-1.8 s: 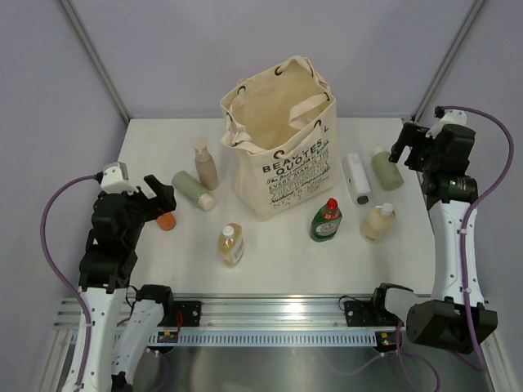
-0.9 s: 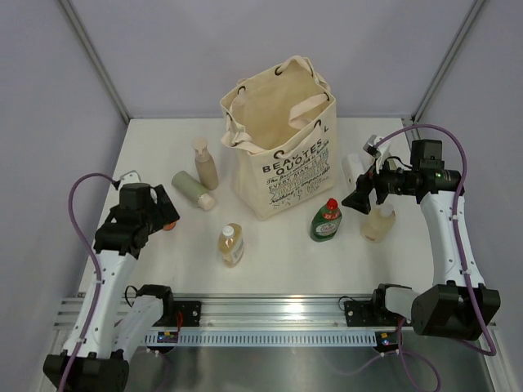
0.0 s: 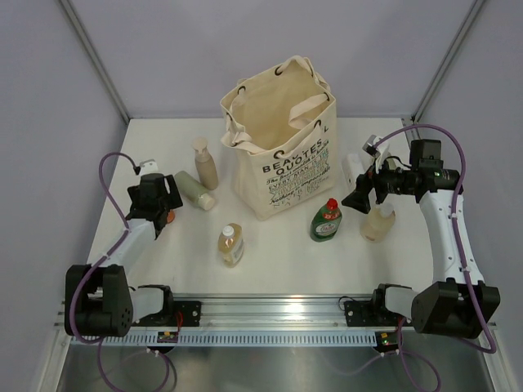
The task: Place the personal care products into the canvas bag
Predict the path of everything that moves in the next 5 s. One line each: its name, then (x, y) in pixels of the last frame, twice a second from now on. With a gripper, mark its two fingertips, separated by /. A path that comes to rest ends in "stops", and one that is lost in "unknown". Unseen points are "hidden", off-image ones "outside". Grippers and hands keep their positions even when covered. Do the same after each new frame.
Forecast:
orange bottle: (163, 210) (166, 204) (177, 200) (187, 175) (221, 114) (270, 101) (289, 129) hidden hidden hidden hidden
printed canvas bag: (281, 139) (281, 139) (281, 139) (281, 139) (281, 139) (281, 139) (281, 140) (287, 142) (292, 143) stops
robot's left gripper: (148, 205)/(172, 197) (154, 193)/(170, 190) (161, 192)/(177, 188) (178, 184)/(192, 177) (195, 102)/(203, 94) (266, 72)/(281, 67) (289, 117)/(305, 120) (288, 123)/(312, 129) (271, 100)/(300, 109) (189, 163)/(220, 172) (193, 210)/(219, 211)
robot's right gripper: (342, 202)/(356, 183) (343, 202)/(357, 184) (343, 202)/(357, 185) (342, 200)/(355, 182) (340, 199)/(352, 182) (338, 205)/(349, 189) (338, 207)/(349, 190) (338, 214)/(347, 196) (343, 228)/(342, 202) (332, 230)/(327, 204) (328, 231)/(325, 217)

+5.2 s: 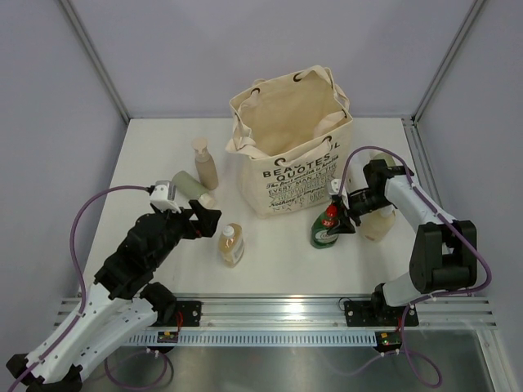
green Fairy bottle with red cap: (326, 228) (328, 202) (325, 106) (295, 129) (284, 144) hidden hidden hidden hidden hidden hidden
clear bottle of amber liquid: (231, 244) (231, 244) (231, 244) (231, 244) (231, 244) (231, 244) (231, 244) (231, 244) (231, 244) (230, 241) (228, 228)
robot's left gripper: (193, 211)/(219, 211) (192, 211)/(218, 212) (194, 212)/(220, 213) (196, 216)/(221, 217) (196, 224)/(221, 223) (199, 229)/(224, 228) (208, 226)/(231, 230) (218, 238)/(242, 248) (216, 243)/(243, 250) (226, 238)/(240, 241) (222, 230)/(238, 235)
robot's right gripper: (327, 233)/(324, 219) (327, 206)/(327, 191) (320, 76)/(324, 64) (273, 111)/(278, 106) (290, 152)/(297, 144) (283, 126)/(298, 105) (323, 130)/(341, 109) (361, 152)/(384, 144) (357, 164)/(379, 158) (353, 171)/(373, 165) (349, 181)/(367, 171)

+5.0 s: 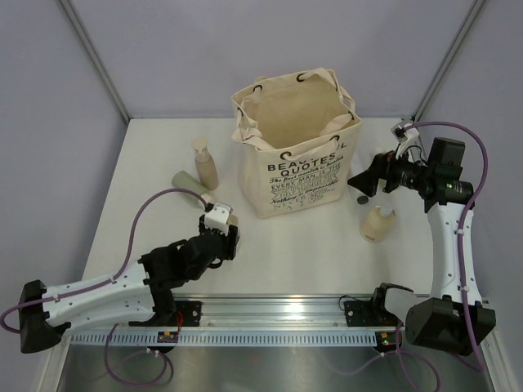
clear bottle of amber liquid: (227, 234) (244, 141) (273, 75) (293, 128) hidden hidden hidden hidden hidden hidden hidden
white bottle with dark cap: (356, 178) (356, 178) (356, 178) (356, 178) (356, 178) (356, 178) (358, 178) (362, 176) (382, 154) (362, 73) (289, 116)
robot's left gripper: (222, 230)/(238, 235) (236, 131)/(256, 138) (286, 77)/(301, 83) (303, 146)/(314, 152) (304, 136)/(324, 147) (272, 115)/(296, 130) (209, 172)/(237, 185) (195, 202)/(222, 205) (193, 205)/(219, 202) (182, 210)/(207, 200) (179, 222)/(202, 208)
robot's right gripper: (349, 181)/(367, 171) (347, 185)/(363, 175) (346, 187)/(361, 178) (348, 191)/(365, 181) (364, 168)/(388, 166) (369, 166)/(392, 165) (348, 179)/(373, 179) (351, 179)/(363, 179) (373, 160)/(383, 165) (346, 65)/(359, 59) (282, 128)/(290, 117)

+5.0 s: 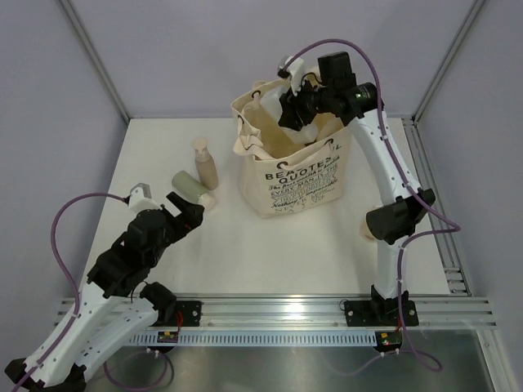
sage green bottle with cream cap: (193, 190) (193, 190) (193, 190) (193, 190) (194, 194) (194, 206) (199, 223) (212, 218) (204, 162) (233, 90) (269, 126)
robot's left gripper: (179, 221)/(202, 207) (184, 229)/(208, 215) (184, 222)/(204, 204) (177, 200)/(190, 180) (179, 197)/(193, 178) (178, 206)/(192, 192) (194, 234)/(204, 216) (204, 222)/(209, 204) (201, 184)/(201, 165) (224, 90)/(225, 69) (264, 119)/(280, 109)
robot's right gripper: (280, 122)/(288, 111) (294, 165)/(297, 152) (287, 154)/(296, 129) (315, 137)/(327, 114) (339, 138)/(351, 119) (347, 134)/(357, 118) (351, 136)/(360, 123) (349, 141)/(357, 130) (349, 141)/(357, 131) (349, 142)/(357, 132) (354, 146)/(365, 134)

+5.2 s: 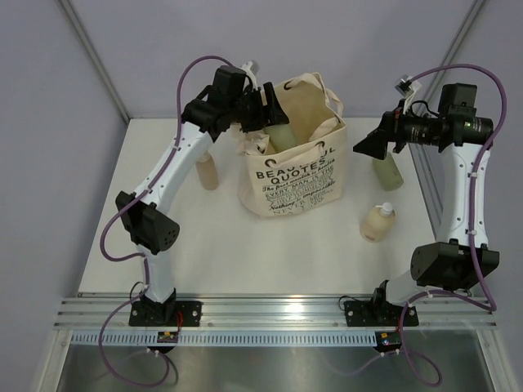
sage green bottle with cream cap: (387, 169) (387, 169) (387, 169) (387, 169) (385, 171) (381, 165) (366, 129) (321, 82) (298, 121) (298, 134) hidden
robot's left gripper: (267, 124)/(286, 119) (264, 134)/(285, 134) (261, 119)/(287, 124) (232, 120)/(259, 124) (192, 180)/(219, 179) (168, 197)/(195, 188) (162, 207)/(189, 196) (164, 209)/(191, 197) (170, 206)/(198, 199) (184, 188)/(213, 188) (188, 173)/(214, 173)
robot's right gripper: (354, 148)/(368, 136) (370, 147)/(394, 149) (378, 164)/(403, 164) (379, 166)/(402, 161) (375, 177)/(392, 173) (366, 178)/(381, 181) (367, 129)/(378, 134) (313, 83)/(324, 72) (290, 141)/(301, 125) (298, 151)/(310, 130) (298, 125)/(313, 100)

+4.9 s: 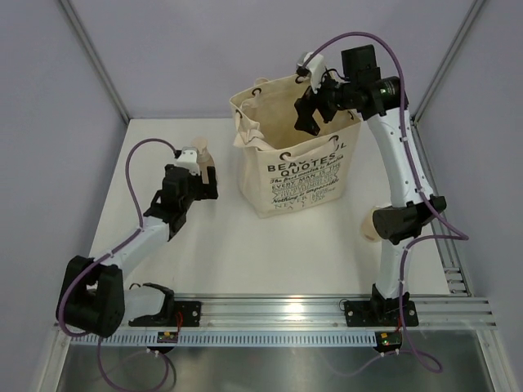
tall beige pump bottle: (205, 165) (205, 165) (206, 162) (204, 164) (207, 137) (236, 88) (275, 98) (284, 127) hidden hidden hidden
printed canvas bag: (294, 143) (294, 143) (294, 143) (294, 143) (295, 143) (296, 144) (296, 146) (298, 150) (303, 154) (294, 145) (294, 145)
robot's left gripper: (188, 179)/(215, 181) (194, 163)/(219, 159) (199, 159)/(214, 156) (197, 167)/(213, 166) (200, 148)/(218, 146) (219, 64)/(238, 66) (277, 107)/(293, 109) (283, 121)/(303, 126) (266, 106)/(292, 119) (222, 122)/(251, 139) (177, 177)/(206, 187)
robot's right gripper: (296, 126)/(311, 102) (311, 126)/(326, 104) (320, 125)/(334, 106) (319, 134)/(330, 114) (320, 143)/(329, 125) (331, 142)/(342, 125) (347, 139)/(362, 124) (348, 154)/(364, 140) (357, 181)/(377, 166) (363, 151)/(385, 137) (375, 218)/(397, 207)

